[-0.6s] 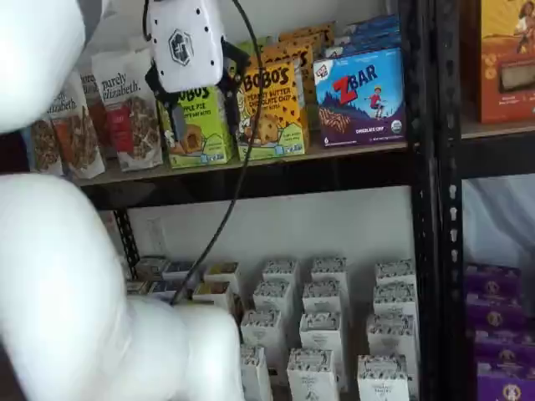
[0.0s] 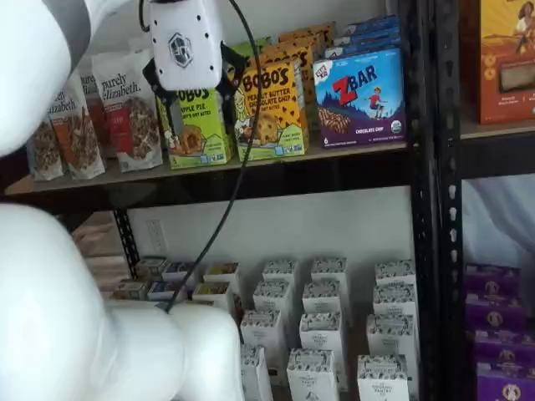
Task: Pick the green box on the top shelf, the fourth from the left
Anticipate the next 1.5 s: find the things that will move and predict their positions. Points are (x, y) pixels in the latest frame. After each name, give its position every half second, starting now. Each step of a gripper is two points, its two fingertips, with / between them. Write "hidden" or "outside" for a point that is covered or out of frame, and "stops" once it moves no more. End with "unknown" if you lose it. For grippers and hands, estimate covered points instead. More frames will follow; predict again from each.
white gripper with black fingers: (178, 134)/(232, 128) (179, 119)/(229, 112) (179, 105)/(226, 99) (181, 96)/(224, 91)

